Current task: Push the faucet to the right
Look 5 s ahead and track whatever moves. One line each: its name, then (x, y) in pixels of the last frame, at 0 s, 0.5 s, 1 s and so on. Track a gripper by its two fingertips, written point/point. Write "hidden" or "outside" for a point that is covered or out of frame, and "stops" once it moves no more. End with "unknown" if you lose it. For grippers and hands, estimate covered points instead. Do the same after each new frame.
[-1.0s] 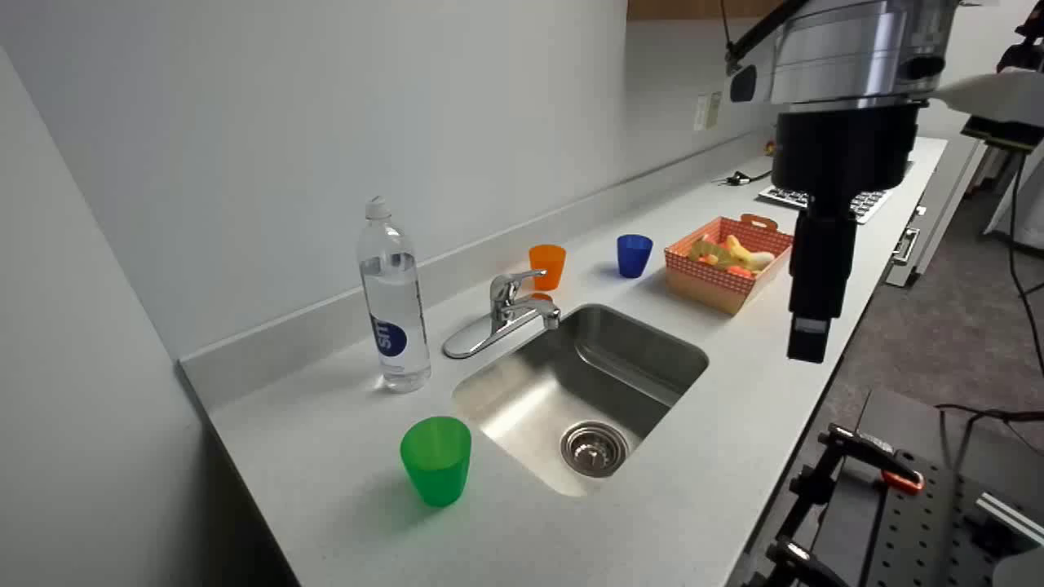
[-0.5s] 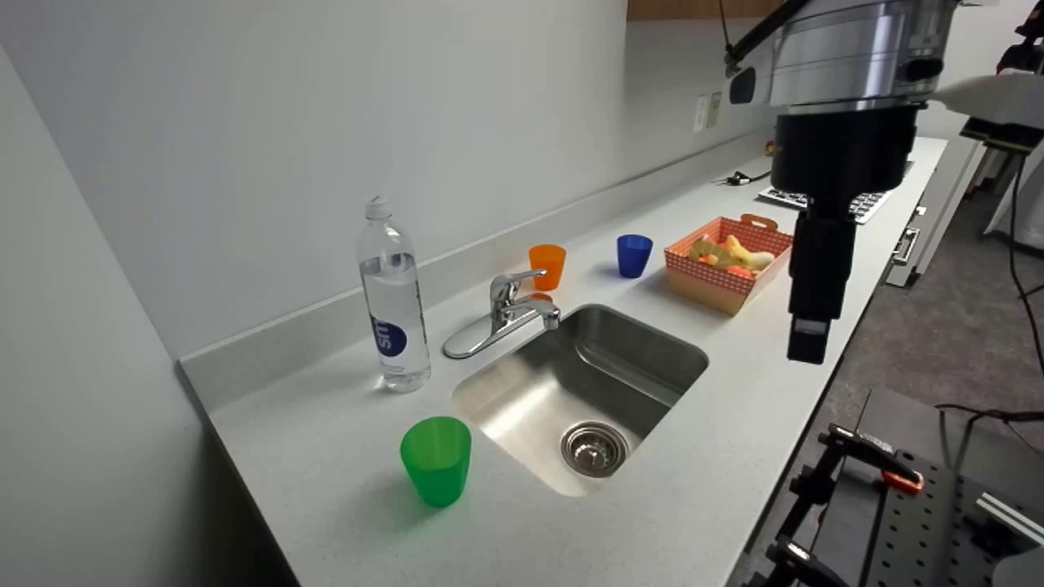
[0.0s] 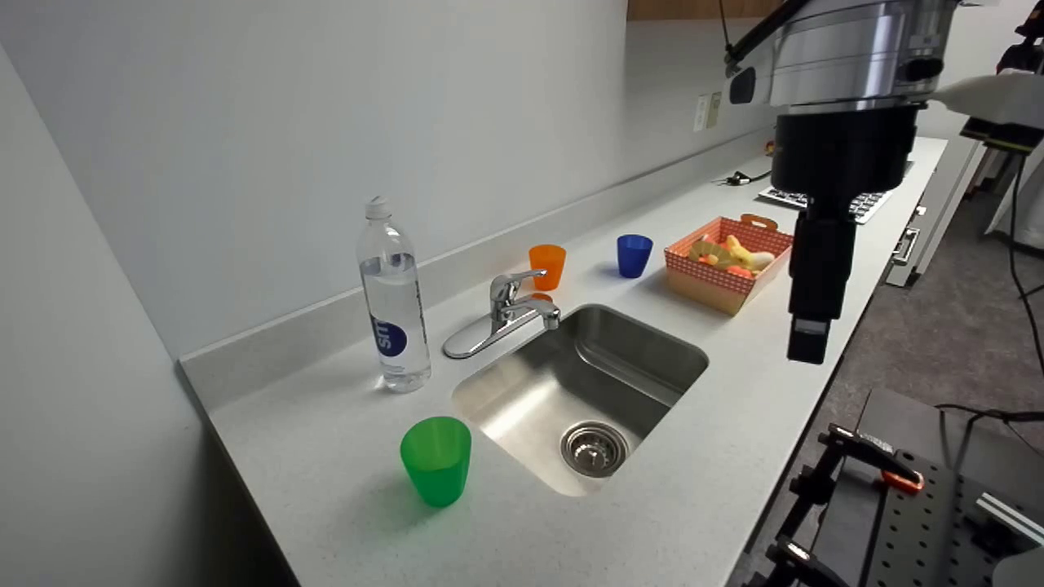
black robot gripper: (804, 357)/(814, 315) (804, 357)/(814, 315) (804, 357)/(814, 315) (768, 360)/(783, 316) (732, 364)/(752, 318) (692, 366)/(718, 319) (602, 356)/(642, 316) (512, 347)/(566, 312) (463, 344)/(521, 314) (476, 351)/(524, 326) (492, 346)/(519, 333)

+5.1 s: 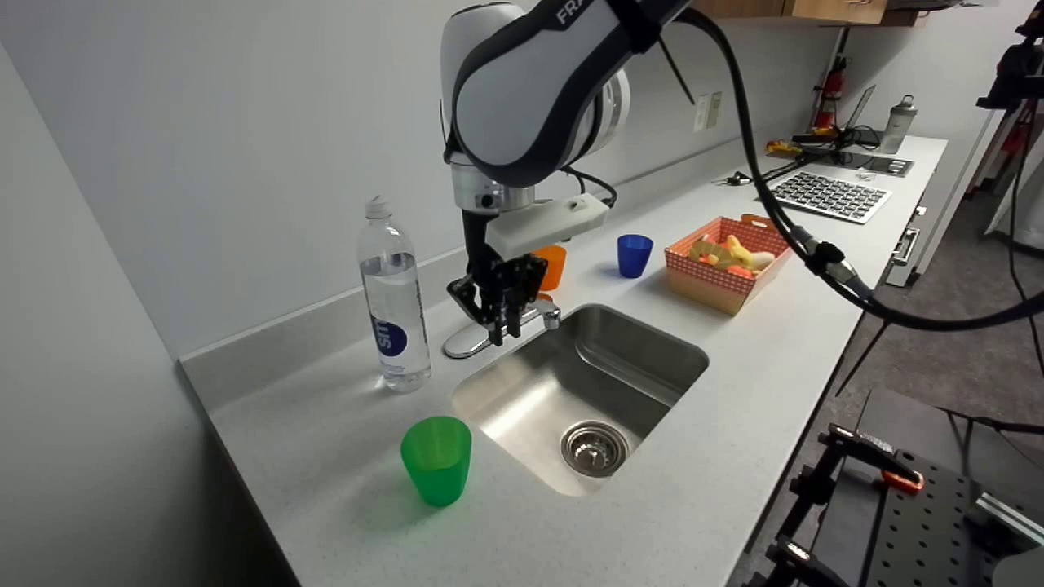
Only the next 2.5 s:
chrome faucet spout: (533, 308) (533, 308) (542, 304) (552, 299) (558, 295) (564, 291)
black robot gripper: (498, 342)/(516, 334) (522, 337)/(529, 334) (549, 325)/(553, 323) (576, 311)/(581, 309) (598, 287)/(603, 285) (619, 263)/(624, 261)

